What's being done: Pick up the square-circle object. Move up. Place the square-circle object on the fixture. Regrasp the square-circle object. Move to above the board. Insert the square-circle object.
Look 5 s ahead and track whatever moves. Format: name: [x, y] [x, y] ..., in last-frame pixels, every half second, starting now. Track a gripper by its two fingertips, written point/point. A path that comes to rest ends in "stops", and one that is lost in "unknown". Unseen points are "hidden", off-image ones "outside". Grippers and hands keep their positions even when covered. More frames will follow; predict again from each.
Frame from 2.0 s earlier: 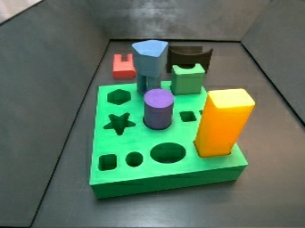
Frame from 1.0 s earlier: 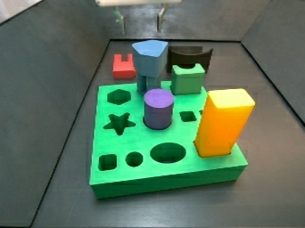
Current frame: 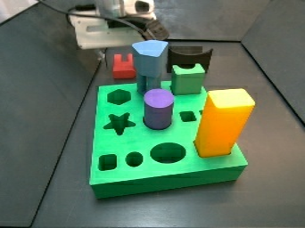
red square-circle two-pronged block: [124, 67] [124, 67] [124, 67] [123, 67] [120, 67] [120, 64] [119, 56] [118, 46] [117, 31] [115, 13] [120, 4]
gripper: [138, 66]/[110, 69] [137, 71]/[109, 74] [137, 72]/[109, 75] [136, 73]/[109, 75] [129, 74]/[116, 75] [128, 71]/[116, 72] [128, 68]/[115, 69] [127, 55]/[114, 56] [127, 39]/[113, 41] [125, 18]/[110, 20] [130, 12]/[114, 13]

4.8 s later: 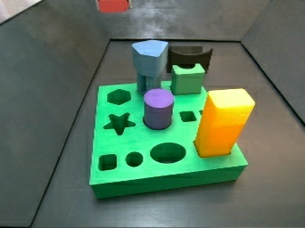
red square-circle two-pronged block: [113, 2] [130, 5] [145, 8] [160, 5] [172, 1] [183, 2] [192, 4] [188, 30] [188, 51] [189, 52] [189, 54]
gripper: [125, 9]/[109, 11] [140, 14]/[125, 14] [155, 16]/[140, 17] [170, 14]/[155, 15] [182, 7]/[167, 8] [192, 6]/[177, 7] [202, 6]/[187, 7] [198, 31]/[184, 31] [197, 51]/[184, 51] [197, 53]/[184, 52] [208, 42]/[178, 40]

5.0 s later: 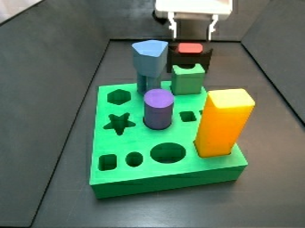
gripper: [208, 42]/[178, 40] [213, 18]/[181, 17] [220, 1]/outside [219, 3]/outside [217, 2]/outside outside outside outside [208, 8]/[176, 7] [203, 31]/[174, 31] [200, 49]/[173, 49]

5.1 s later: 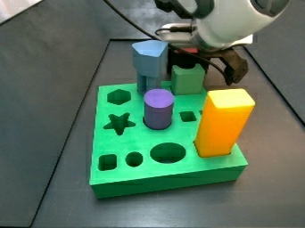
red square-circle two-pronged block: [187, 53] [188, 43] [192, 24] hidden hidden hidden hidden hidden [135, 0] [129, 30] [119, 81]
gripper: [201, 51]/[174, 51] [194, 45]/[182, 45] [198, 23]/[185, 22] outside outside outside outside outside outside [151, 25]/[120, 25] [139, 81]/[107, 86]

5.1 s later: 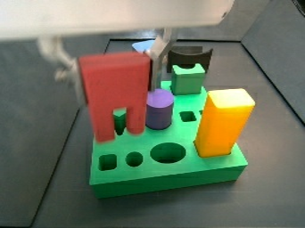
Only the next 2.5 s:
red square-circle two-pronged block: [116, 93] [111, 121] [112, 133] [114, 135] [117, 142] [119, 153]
gripper: [137, 90]/[104, 96] [131, 117]/[100, 126] [130, 132]/[101, 138] [131, 133]/[103, 137] [134, 143]/[107, 146] [135, 153]/[110, 157]

